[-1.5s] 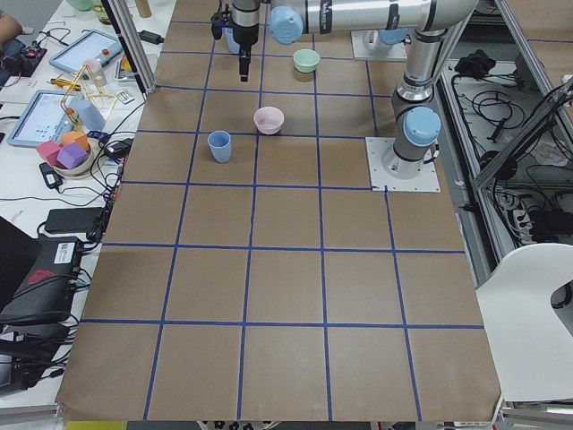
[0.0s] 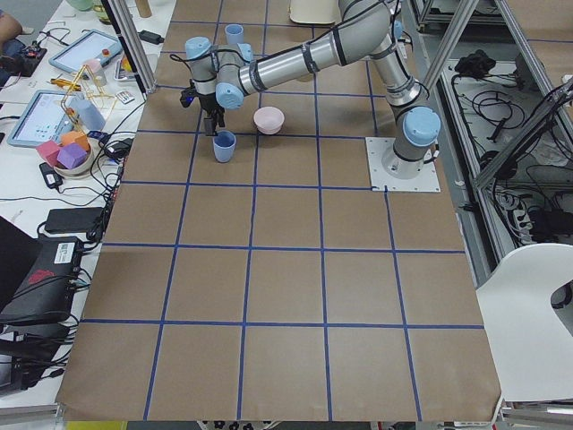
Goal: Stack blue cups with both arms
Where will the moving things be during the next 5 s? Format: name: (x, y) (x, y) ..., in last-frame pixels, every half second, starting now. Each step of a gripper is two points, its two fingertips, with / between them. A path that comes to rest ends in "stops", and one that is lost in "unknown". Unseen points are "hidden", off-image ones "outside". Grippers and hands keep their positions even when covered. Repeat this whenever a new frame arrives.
blue cup: (224, 146) (223, 146) (223, 147) (222, 147) (220, 146) (219, 146) (218, 145) (222, 121) (233, 98) (251, 80) (255, 76)
robot's left gripper: (217, 142)/(222, 129) (215, 141)/(221, 128) (214, 141)/(220, 127) (214, 140)/(219, 127) (213, 138)/(219, 125) (217, 140)/(222, 129) (220, 136)/(221, 134) (222, 117)/(222, 116) (232, 79)/(232, 78) (253, 67)/(253, 66) (258, 72)/(259, 62)
robot's right gripper: (234, 2)/outside outside (229, 3)/outside (229, 4)/outside (229, 4)/outside (230, 5)/outside (229, 15)/(229, 4) (230, 29)/(231, 19) (234, 36)/(235, 26) (233, 35)/(234, 27) (234, 33)/(234, 31)

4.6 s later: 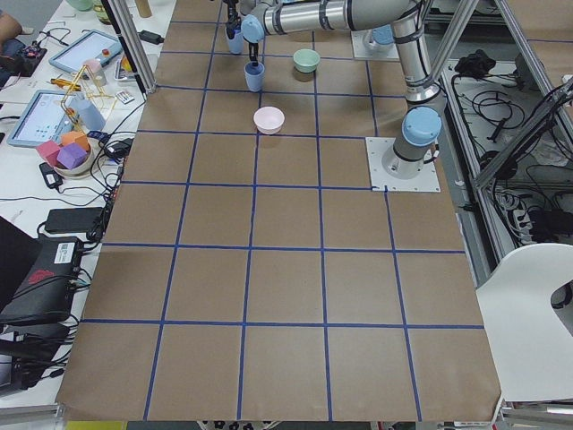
blue cup: (235, 39) (233, 34) (232, 29) (234, 31) (242, 40) (249, 49) (252, 52) (253, 56) (253, 61) (254, 66) (254, 67)
robot's left gripper: (256, 68)/(256, 67) (256, 69)/(257, 58) (261, 48)/(260, 33) (286, 46)/(284, 32) (268, 60)/(270, 43) (261, 64)/(263, 46) (264, 65)/(266, 47) stops
robot's right gripper: (233, 35)/(234, 28) (233, 32)/(233, 31) (231, 27)/(231, 26) (235, 20)/(235, 20) (246, 33)/(246, 32) (253, 43)/(253, 42) (254, 45)/(254, 44) (254, 48)/(254, 47) (253, 50)/(254, 46) (242, 21)/(243, 10) outside

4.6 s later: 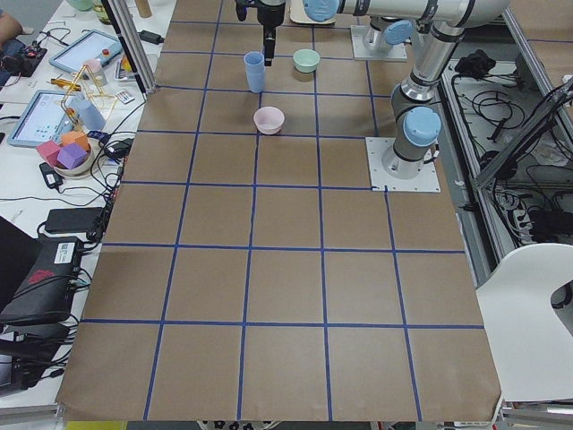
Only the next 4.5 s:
robot's right gripper: (243, 12)/(244, 0) outside outside outside outside outside stops

